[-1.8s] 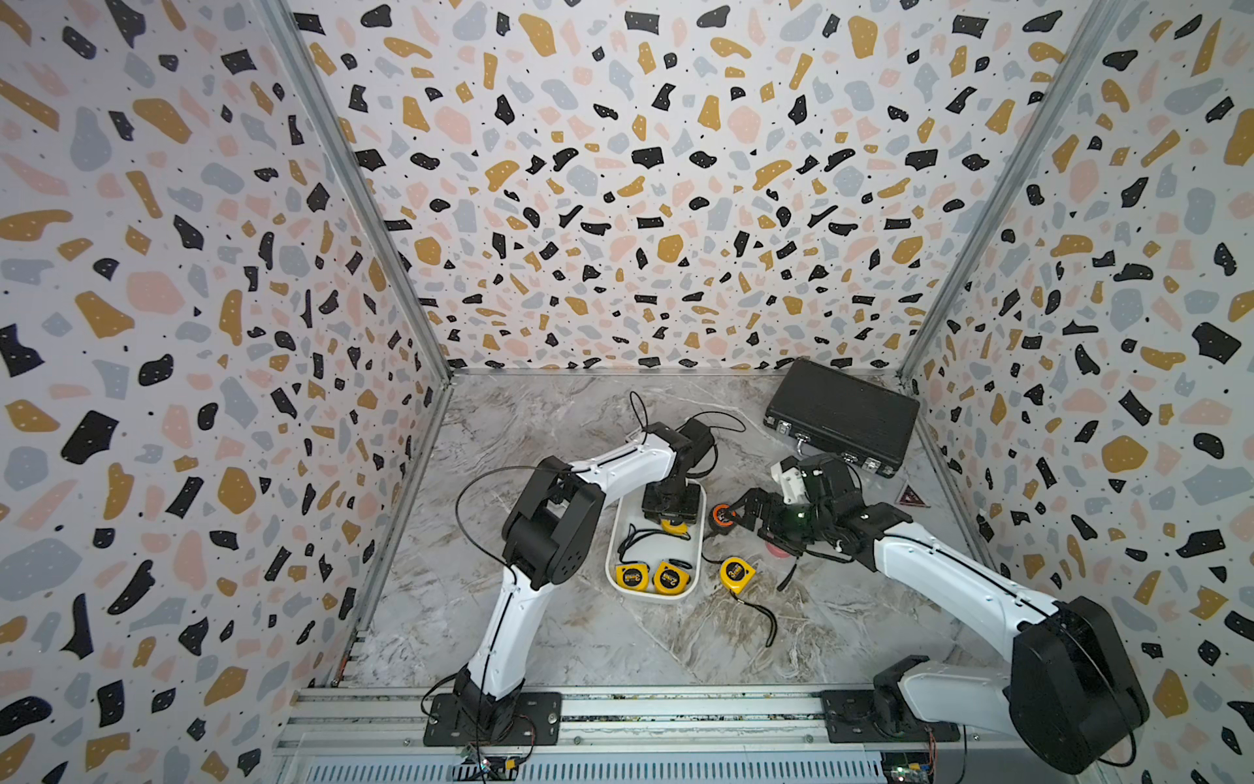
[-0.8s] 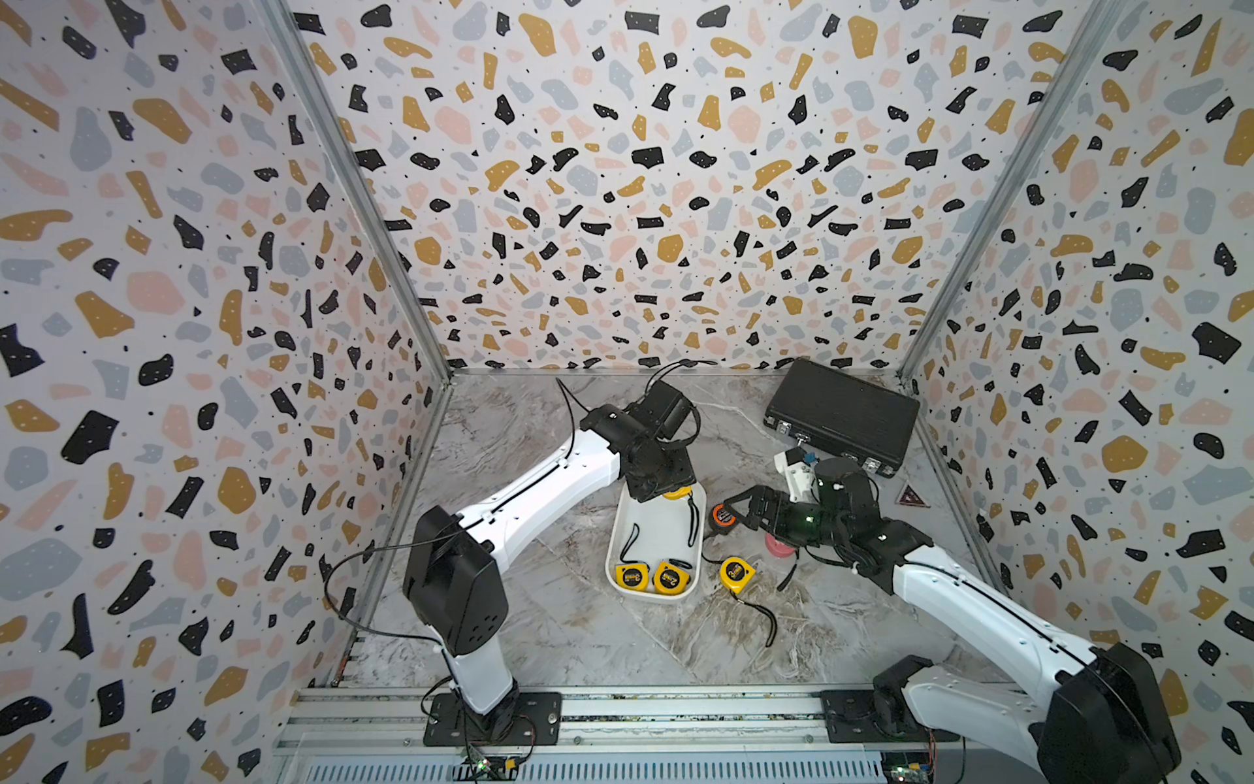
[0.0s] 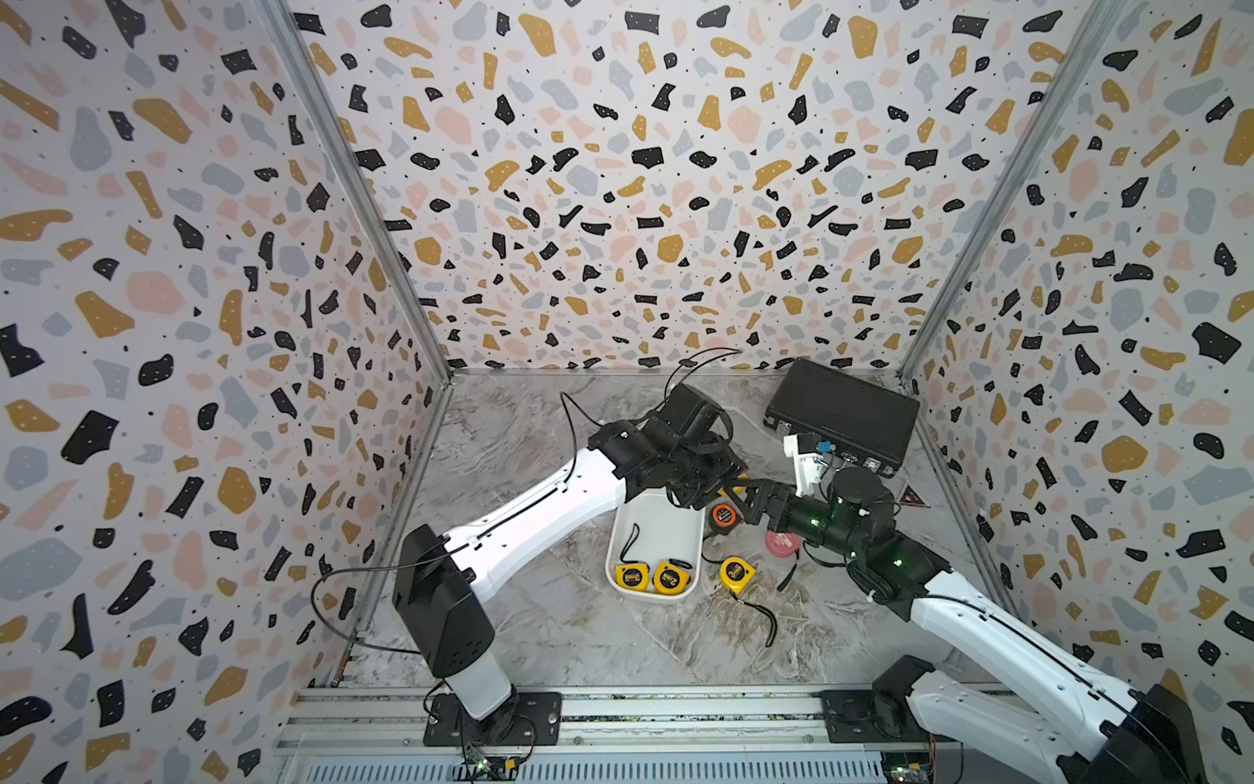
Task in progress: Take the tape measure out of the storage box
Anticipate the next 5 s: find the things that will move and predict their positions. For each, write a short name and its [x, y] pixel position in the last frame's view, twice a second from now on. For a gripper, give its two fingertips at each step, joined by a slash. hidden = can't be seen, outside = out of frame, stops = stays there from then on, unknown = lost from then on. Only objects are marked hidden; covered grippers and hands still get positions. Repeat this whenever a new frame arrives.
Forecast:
yellow tape measure: [735, 486] [744, 486] [752, 483] [753, 492] [750, 505] stops
left gripper: [725, 494]/[741, 476] [735, 495]/[750, 476] [717, 503]/[745, 472] [685, 520]/[728, 478] [675, 526]/[720, 483] [674, 525]/[719, 482] [668, 528]/[716, 488] [650, 539]/[704, 517] [638, 554]/[693, 550] [642, 571]/[689, 575] [647, 574]/[689, 580]
right gripper: [737, 482]/[741, 514] [744, 480]/[746, 504] [756, 477]/[754, 496] [761, 485]/[755, 503] [758, 497]/[752, 514] [758, 499]/[752, 519] [756, 493]/[757, 519] [757, 490]/[766, 519] [763, 494]/[775, 523] [766, 502]/[779, 530] [766, 504]/[780, 531]

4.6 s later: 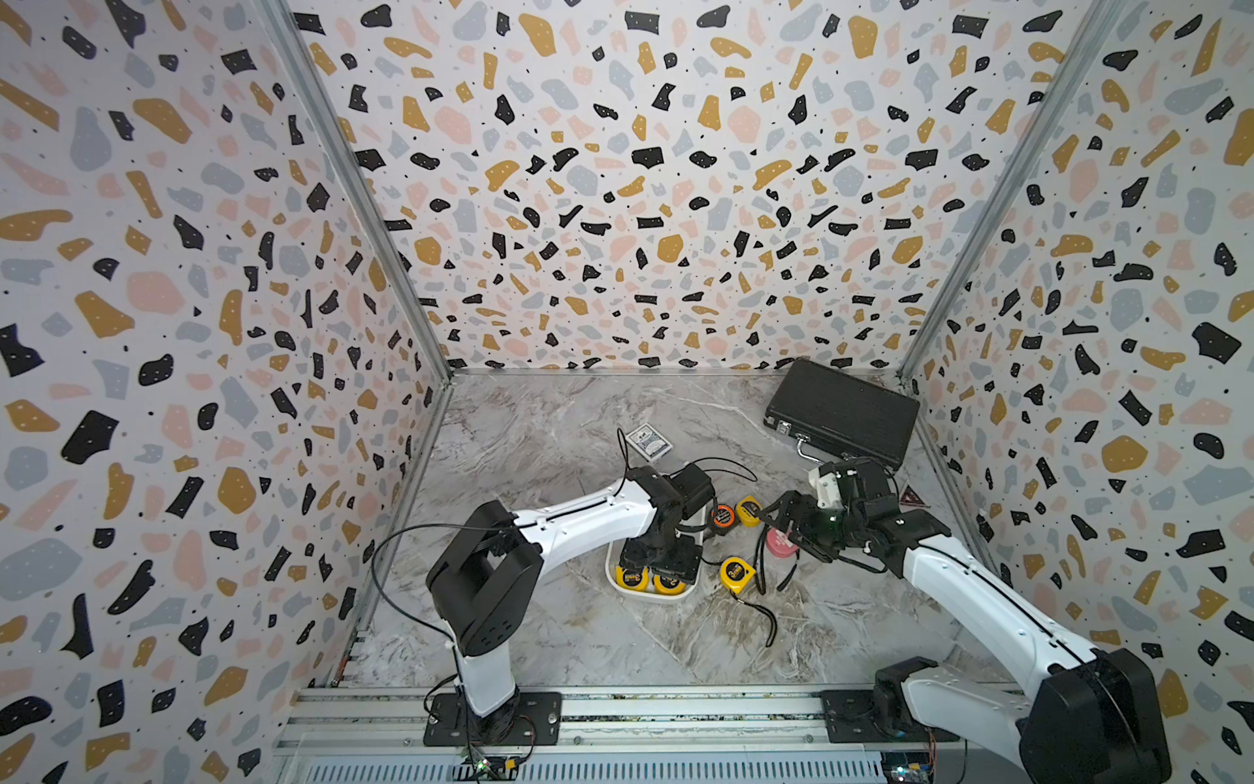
yellow tape measure: [670, 580] [670, 580] [671, 580] [672, 580] [676, 582] [676, 582] [675, 582] [674, 582] [672, 576] [672, 546] [694, 510]
left gripper: [643, 574]/[688, 580] [648, 574]/[689, 580] [652, 574]/[691, 581] [656, 574]/[692, 582] [660, 576]/[694, 582] [660, 576]/[694, 582] [660, 576]/[693, 582] [660, 576]/[692, 582] [659, 570]/[690, 576] [657, 542]/[688, 544] [679, 513]/[709, 503]
right gripper: [766, 504]/[780, 531] [766, 504]/[780, 531] [765, 497]/[779, 526] [764, 492]/[778, 521] [762, 488]/[776, 517] [760, 482]/[774, 512] [760, 481]/[774, 510] [760, 480]/[774, 510] [760, 479]/[774, 508] [759, 485]/[772, 512] [752, 506]/[764, 531]

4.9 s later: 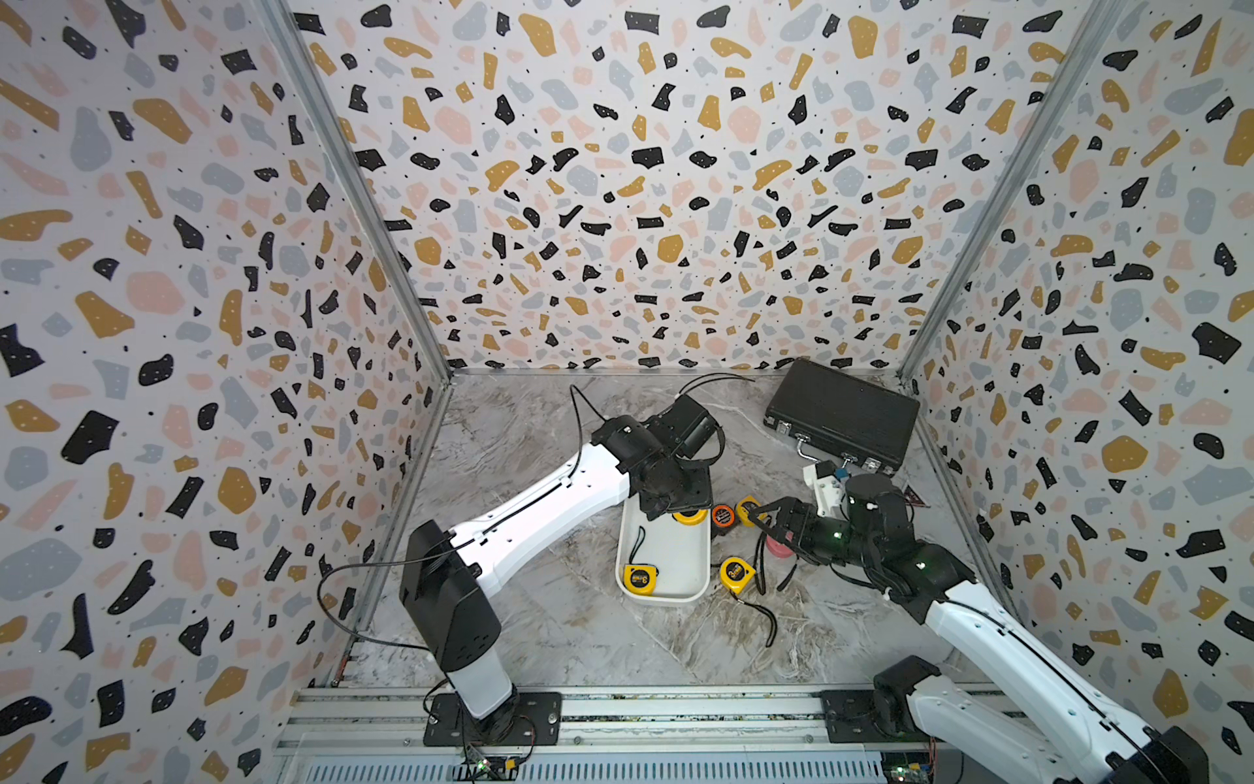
yellow tape measure: [688, 512] [721, 502] [736, 507] [749, 511] [789, 526] [823, 551] [820, 565] [820, 576] stops
left gripper: [672, 514]/[703, 506] [707, 510]/[731, 492] [722, 516]/[744, 495] [718, 519]/[745, 494] [681, 529]/[725, 497] [664, 537]/[715, 506] [656, 542]/[709, 512] [646, 548]/[702, 522] [633, 560]/[692, 544] [622, 573]/[682, 570] [621, 578]/[677, 580]
right gripper: [754, 506]/[766, 531] [743, 506]/[754, 529] [744, 499]/[746, 521] [755, 503]/[752, 521] [799, 520]/[790, 536] [831, 545]/[821, 563] [828, 557]/[819, 576] [825, 564]/[817, 586] [817, 555]/[818, 581] [805, 539]/[817, 566] [799, 531]/[812, 559]

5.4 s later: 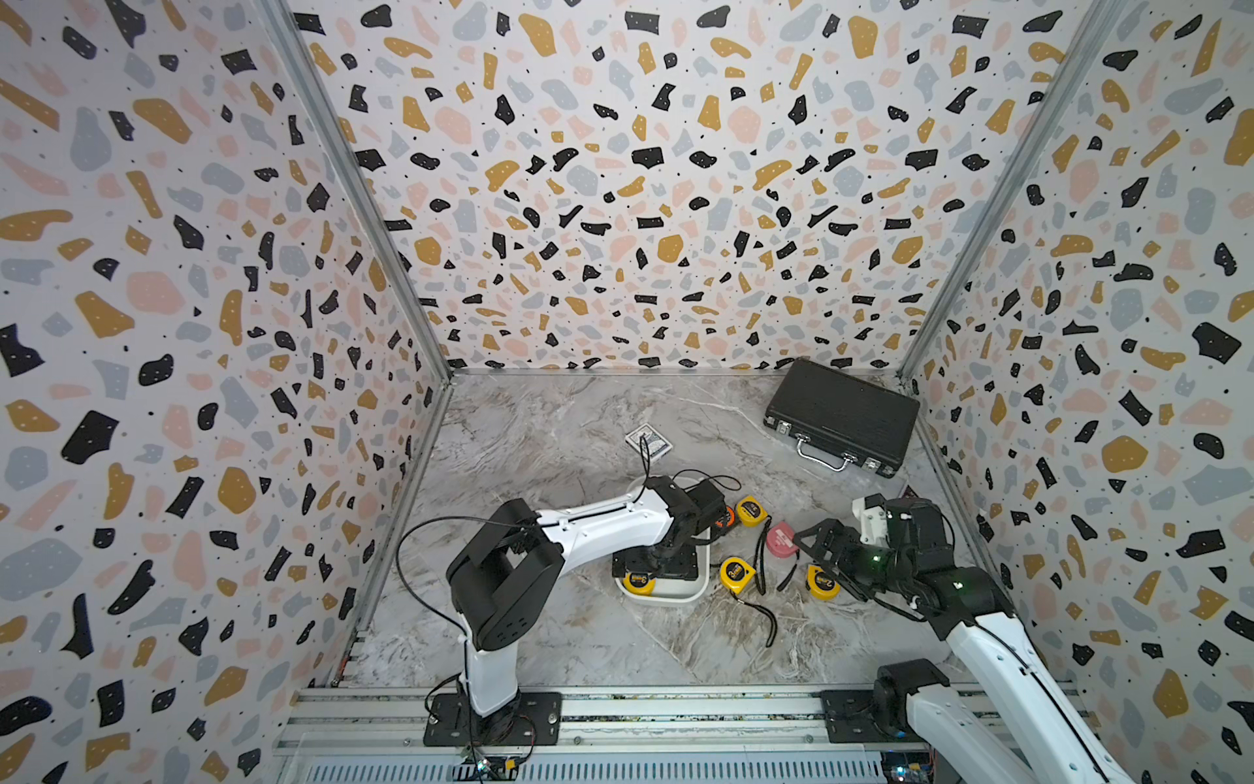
yellow tape measure: [639, 580] [637, 580] [640, 581] [643, 582] [648, 583] [655, 584] [667, 562] [698, 522] [722, 510] [734, 518] [740, 520]
left gripper: [619, 576]/[674, 580] [619, 576]/[670, 580] [622, 576]/[670, 580] [625, 577]/[669, 581] [630, 579]/[669, 583] [639, 581]/[674, 584] [651, 563]/[683, 562] [685, 530]/[711, 516] [710, 520]/[733, 500] [721, 528]/[743, 507] [716, 537]/[752, 503]
right gripper: [796, 531]/[809, 559] [796, 531]/[809, 559] [796, 531]/[809, 559] [796, 531]/[809, 559] [796, 531]/[809, 559] [793, 532]/[807, 560] [779, 537]/[792, 563] [750, 537]/[764, 563] [739, 529]/[749, 555] [743, 518]/[747, 542] [747, 514]/[745, 534]

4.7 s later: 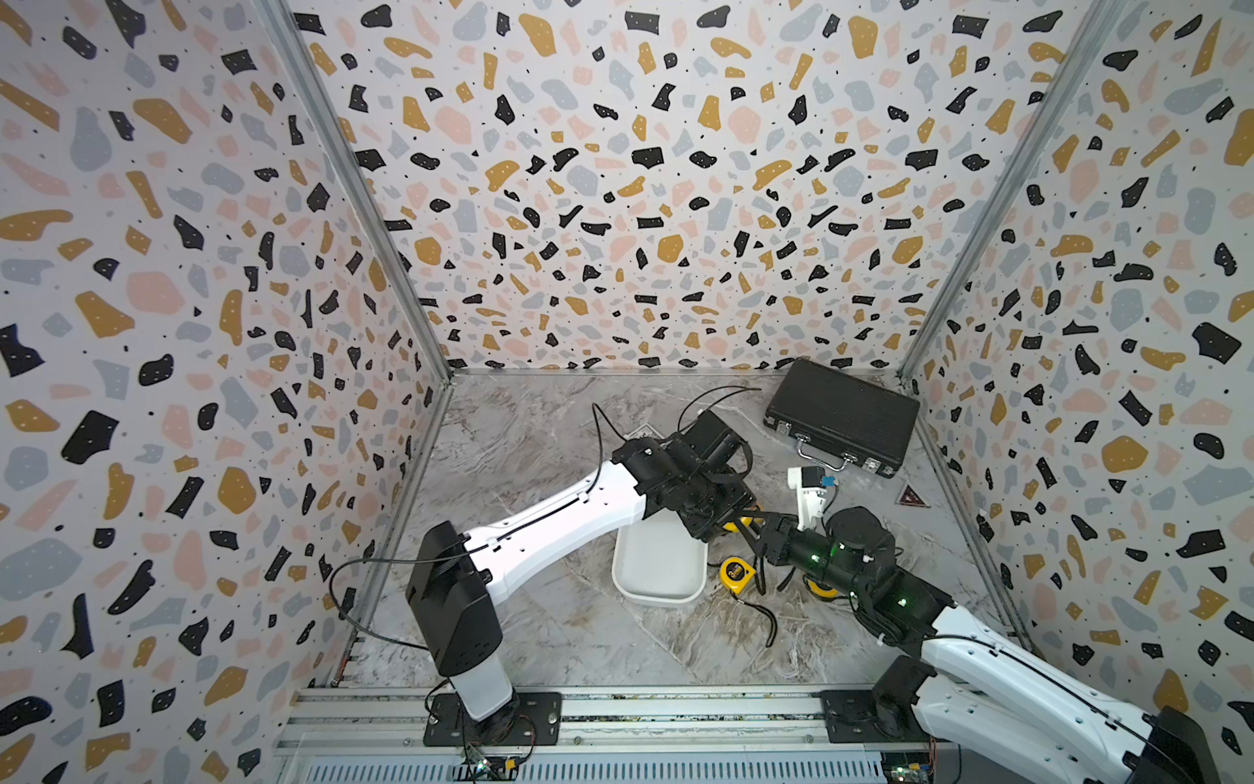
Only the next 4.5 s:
yellow tape measure: [739, 521] [741, 519] [803, 494] [817, 504] [811, 523] stops
left gripper: [725, 531]/[747, 510] [709, 541]/[756, 498] [652, 521]/[690, 490] [623, 553]/[639, 519] [609, 574]/[621, 541] [600, 578]/[611, 543] [556, 563]/[592, 549] [509, 529]/[570, 519] [482, 506]/[556, 500] [484, 502]/[555, 498]
right gripper: [745, 514]/[747, 537] [749, 514]/[745, 531] [813, 488]/[803, 506] [827, 498]/[817, 515] [821, 515]/[813, 533] [817, 517]/[815, 543] [819, 496]/[833, 519] [831, 502]/[871, 511] [837, 503]/[893, 503] [835, 500]/[891, 500]

